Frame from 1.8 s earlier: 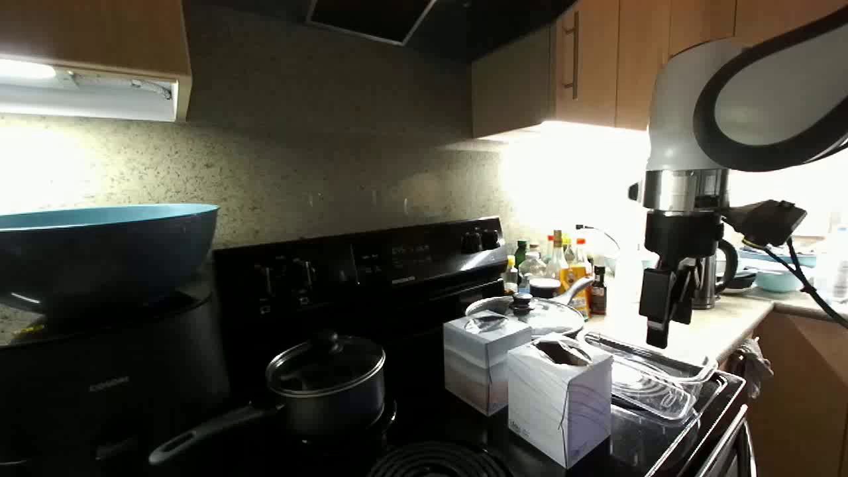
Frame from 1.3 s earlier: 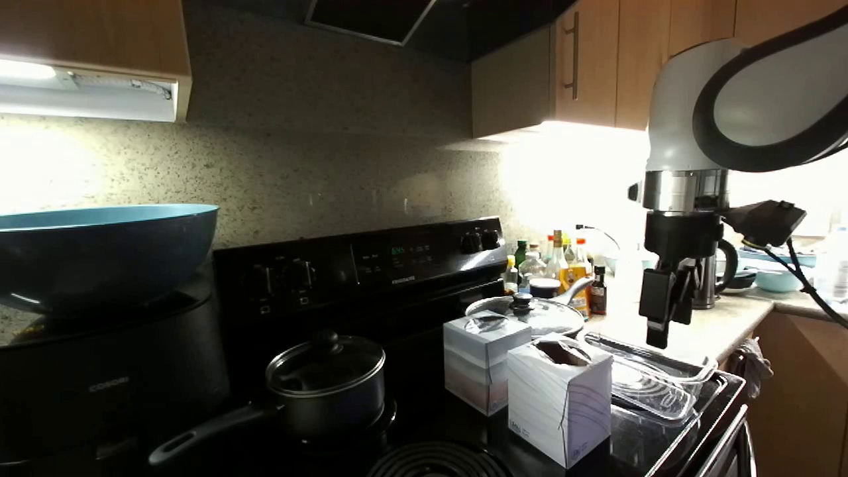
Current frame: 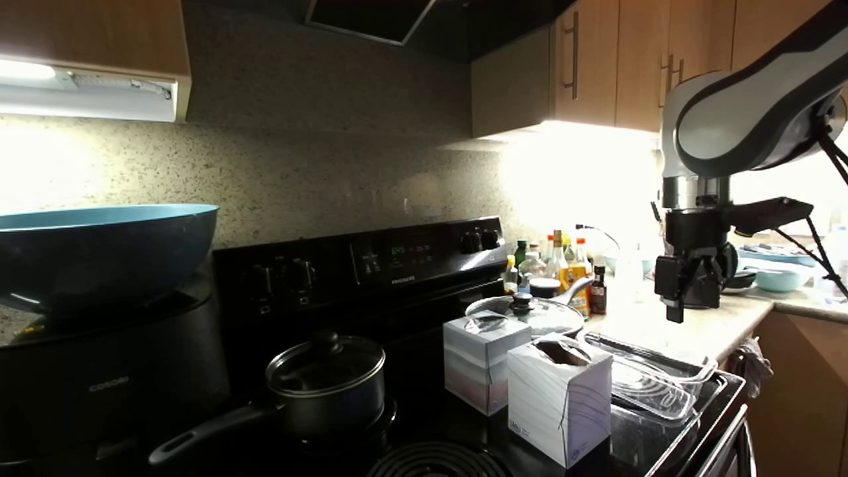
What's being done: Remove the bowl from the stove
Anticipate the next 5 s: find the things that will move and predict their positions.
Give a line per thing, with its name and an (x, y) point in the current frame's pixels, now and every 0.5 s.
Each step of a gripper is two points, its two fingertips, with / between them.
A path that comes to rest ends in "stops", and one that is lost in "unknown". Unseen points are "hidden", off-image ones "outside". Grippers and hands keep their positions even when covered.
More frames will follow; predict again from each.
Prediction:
clear plastic bowl: (647, 376) (647, 376) (647, 376) (647, 376) (665, 371) (700, 349) (749, 318) (749, 289) (735, 282) (718, 288) (696, 291)
gripper: (711, 308)/(677, 322) (703, 319)/(673, 334) (684, 330)/(661, 344) (670, 347)/(658, 355) (680, 347)/(677, 348) (728, 344)/(724, 343) (796, 318)/(791, 316) (789, 291)/(784, 290) (766, 282)/(761, 282) (756, 284)/(752, 284) (723, 293)/(719, 293)

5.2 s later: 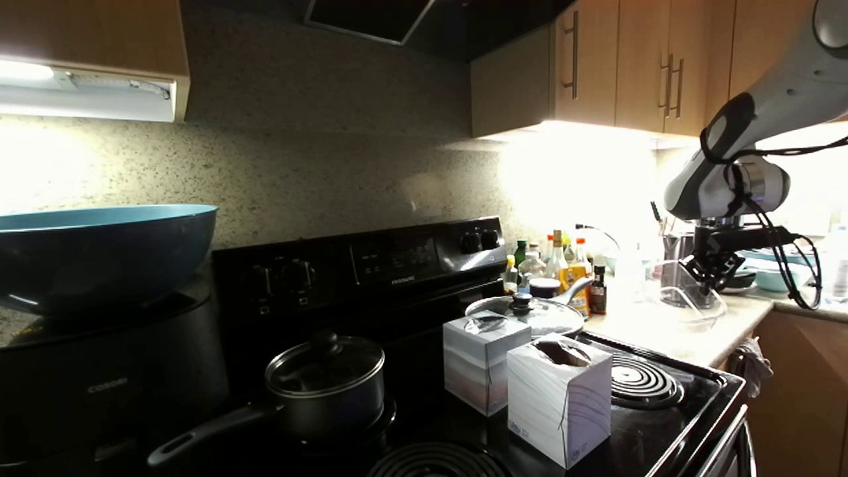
clear plastic bowl: (684, 294) (673, 315) (673, 327) (670, 328) stops
gripper: (709, 295)/(706, 295) (698, 308)/(695, 309) (701, 314)/(698, 314) (697, 315)/(694, 316) (691, 312)/(688, 312) (696, 309)/(680, 315) (698, 285)/(668, 294) (701, 274)/(668, 282) (716, 292)/(680, 298) (703, 302)/(673, 308) (694, 309)/(667, 319)

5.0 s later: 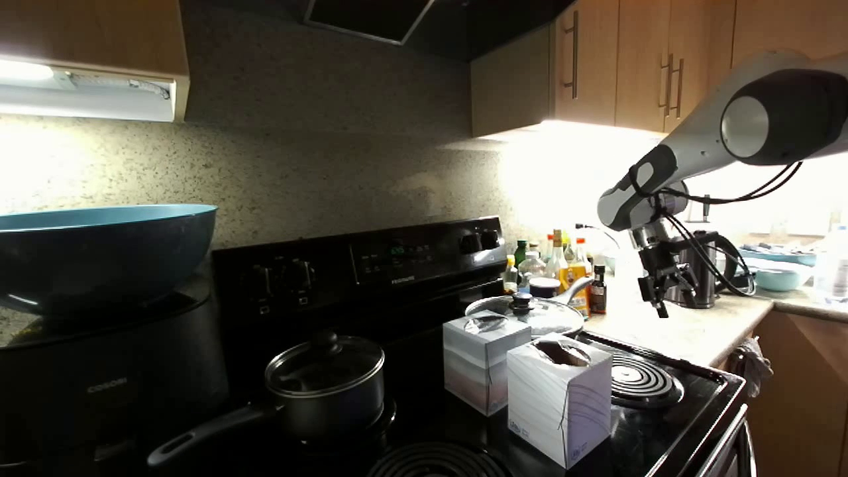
gripper: (694, 309)/(667, 319) (698, 312)/(673, 323) (707, 303)/(680, 315) (726, 308)/(696, 314) (726, 320)/(710, 320) (721, 320)/(703, 320) (723, 320)/(694, 319) (709, 327)/(699, 327) (713, 318)/(710, 318) (712, 317)/(710, 318) (705, 315)/(703, 316)

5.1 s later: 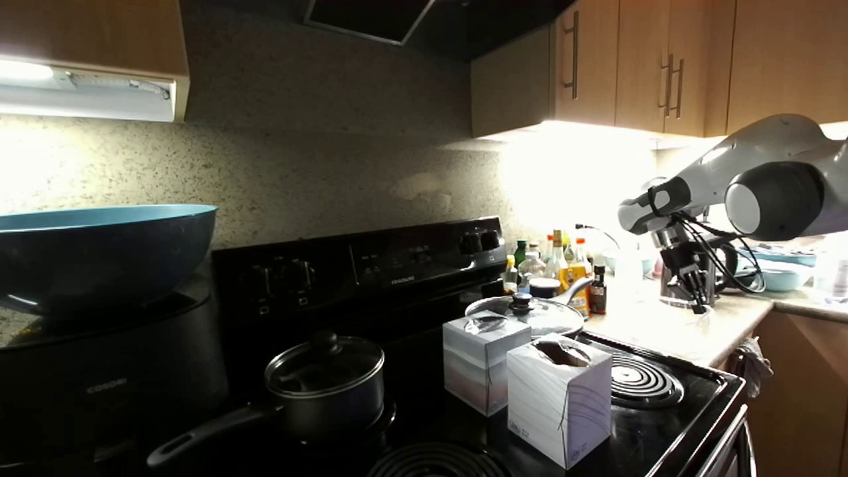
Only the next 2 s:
gripper: (705, 314)/(703, 315) (707, 309)/(705, 310) (716, 314)/(709, 319) (708, 293)/(689, 304) (682, 242)/(655, 251)

